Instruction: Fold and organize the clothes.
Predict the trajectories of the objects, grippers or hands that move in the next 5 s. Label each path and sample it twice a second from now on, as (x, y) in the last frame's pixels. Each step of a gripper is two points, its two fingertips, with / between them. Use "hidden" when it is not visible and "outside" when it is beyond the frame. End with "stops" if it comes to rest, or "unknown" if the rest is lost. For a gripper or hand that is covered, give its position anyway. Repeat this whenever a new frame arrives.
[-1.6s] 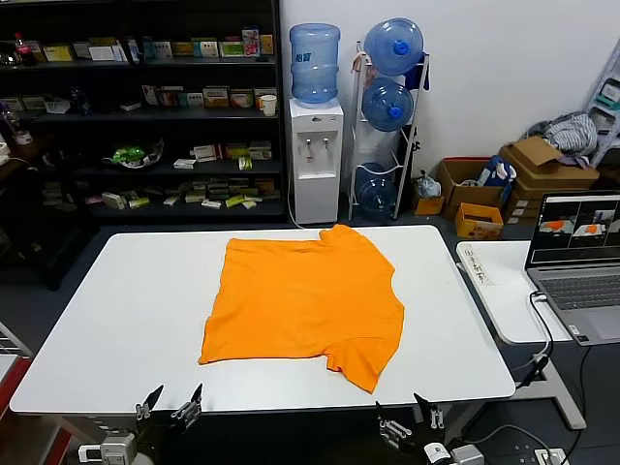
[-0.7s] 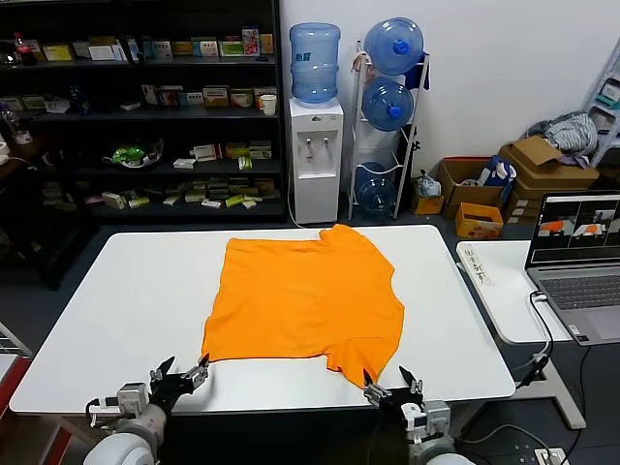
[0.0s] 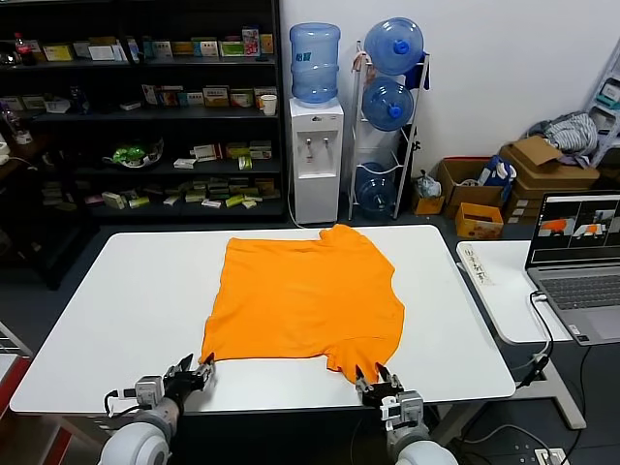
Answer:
orange T-shirt: (306, 302) (306, 304) (308, 308) (315, 315) (314, 305) stops
robot's left gripper: (192, 352)/(214, 350) (204, 350)/(206, 350) (197, 359)/(199, 359) (200, 357)/(202, 357) (212, 313)/(214, 313) (217, 292)/(220, 292) (196, 310)/(219, 311) (197, 328)/(230, 328) (199, 334)/(231, 334) (211, 335)/(227, 334) (219, 334)/(221, 334)
robot's right gripper: (380, 365)/(360, 366) (376, 363)/(373, 363) (400, 383)/(396, 383) (412, 352)/(409, 352) (395, 310)/(392, 310) (377, 292)/(371, 292) (411, 306)/(384, 308) (435, 330)/(402, 331) (426, 335)/(394, 336) (413, 343)/(398, 343) (414, 341)/(411, 341)

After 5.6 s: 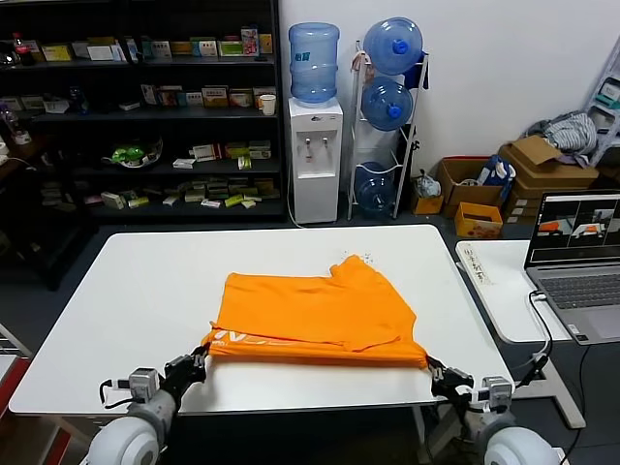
orange T-shirt: (316, 317) (319, 344) (319, 344) (319, 344) (319, 344) (319, 344) (319, 344) (318, 342) (317, 349) (316, 359) (318, 363)
robot's left gripper: (208, 338)/(210, 338) (203, 379)/(210, 379) (186, 334)/(215, 336) (196, 285)/(226, 285) (207, 286)/(236, 285) (214, 290)/(241, 290) (223, 291)/(234, 291) (226, 284)/(227, 284) (220, 291)/(222, 291) (219, 310)/(221, 310) (203, 341)/(221, 344)
robot's right gripper: (432, 361)/(430, 361) (446, 377)/(435, 377) (440, 302)/(410, 301) (395, 269)/(366, 268) (378, 273)/(350, 274) (373, 279)/(348, 280) (363, 283)/(355, 283) (364, 274)/(362, 274) (385, 284)/(382, 284) (402, 317)/(399, 317) (425, 338)/(406, 341)

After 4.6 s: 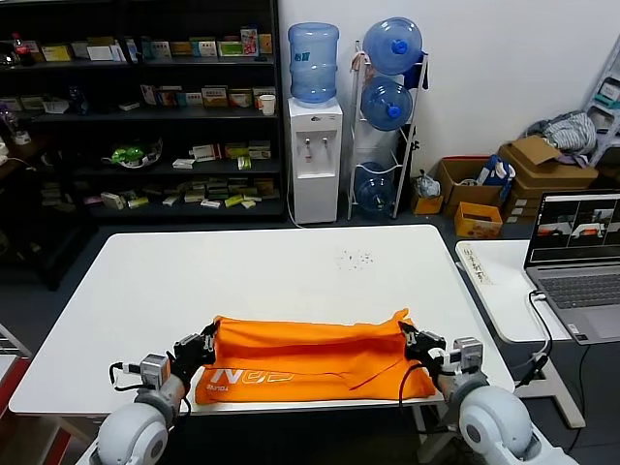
orange T-shirt: (316, 360) (319, 364) (321, 366) (321, 366) (319, 366) (289, 364) (215, 360) (186, 360) (210, 359) stops
robot's left gripper: (218, 315)/(220, 316) (199, 346)/(221, 349) (195, 353)/(230, 353) (207, 359)/(235, 359) (220, 361)/(227, 361) (207, 350)/(209, 350) (103, 338)/(107, 338) (101, 329)/(105, 329) (198, 336)/(201, 336) (229, 327)/(232, 327) (222, 329)/(242, 330)
robot's right gripper: (405, 325)/(402, 325) (431, 339)/(408, 341) (446, 341)/(408, 344) (448, 341)/(410, 344) (447, 342)/(410, 344) (443, 339)/(405, 341) (429, 332)/(393, 334) (427, 335)/(390, 337) (424, 340)/(388, 342) stops

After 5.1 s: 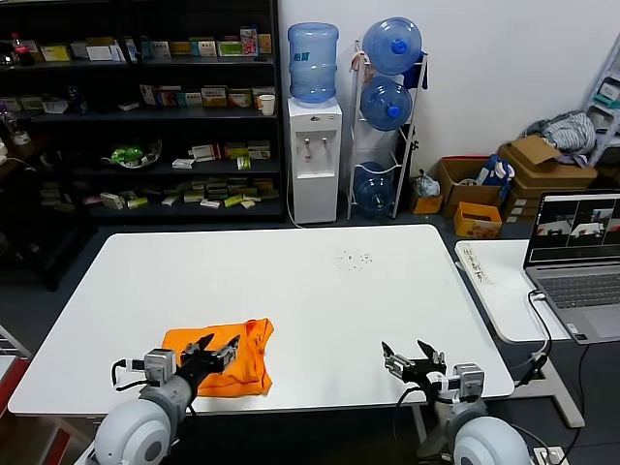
orange T-shirt: (213, 360) (213, 360) (213, 360) (212, 360) (212, 360) (211, 351) (164, 341) (176, 338) (205, 336) (234, 334) (258, 334)
robot's left gripper: (217, 331)/(242, 332) (169, 337)/(203, 341) (144, 347)/(177, 349) (150, 352)/(175, 352) (165, 352)/(171, 352) (173, 330)/(176, 330) (142, 309)/(145, 309) (71, 298)/(74, 298) (112, 306)/(115, 306) (249, 312)/(251, 312) (299, 307)/(301, 306)

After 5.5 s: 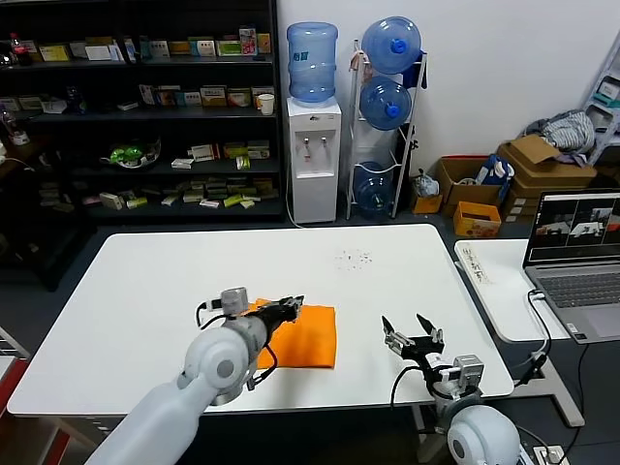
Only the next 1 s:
robot's left gripper: (298, 297)/(309, 296) (207, 302)/(238, 299) (132, 333)/(173, 332)
robot's right gripper: (420, 318)/(385, 319) (434, 308)/(399, 313) (456, 318)/(418, 325)

